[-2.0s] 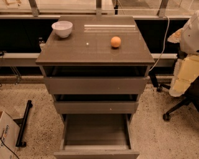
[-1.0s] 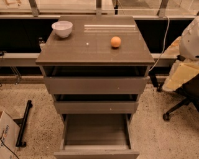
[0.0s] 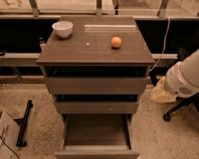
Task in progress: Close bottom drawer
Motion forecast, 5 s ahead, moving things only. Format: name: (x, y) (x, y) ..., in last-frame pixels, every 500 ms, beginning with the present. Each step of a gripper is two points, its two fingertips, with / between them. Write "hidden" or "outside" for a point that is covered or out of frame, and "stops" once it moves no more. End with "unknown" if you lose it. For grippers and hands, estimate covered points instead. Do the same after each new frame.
robot gripper with yellow fingers: (152, 99)/(153, 91) (148, 104)/(149, 97) (146, 110)/(148, 103) (145, 115)/(147, 108) (144, 120)/(146, 113) (141, 127)/(143, 120) (138, 136)/(140, 130) (137, 141)/(138, 134) (135, 145)/(136, 139) (132, 145)/(134, 140) (128, 148)/(129, 143)

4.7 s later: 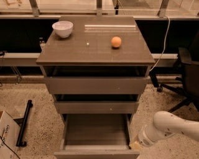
robot gripper with yellow fingers: (130, 146)/(132, 141) (128, 149)/(128, 144) (126, 149)/(125, 145) (125, 149)/(124, 146) (124, 150)/(123, 147) (125, 154)/(124, 151) (124, 156)/(123, 153) (123, 157)/(122, 154) (123, 158)/(122, 155) (122, 157)/(120, 154) (120, 156)/(119, 153)

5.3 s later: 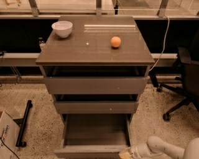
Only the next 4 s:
grey bottom drawer: (97, 136) (97, 134) (97, 133) (97, 130) (97, 127) (97, 124) (97, 122) (97, 119) (97, 117)
robot gripper with yellow fingers: (120, 156)/(119, 153) (119, 155)/(118, 152) (118, 152)/(116, 149) (117, 148)/(116, 145) (117, 144)/(115, 141) (116, 139)/(115, 136) (116, 134)/(115, 131) (113, 136)/(119, 127) (111, 137)/(123, 122)

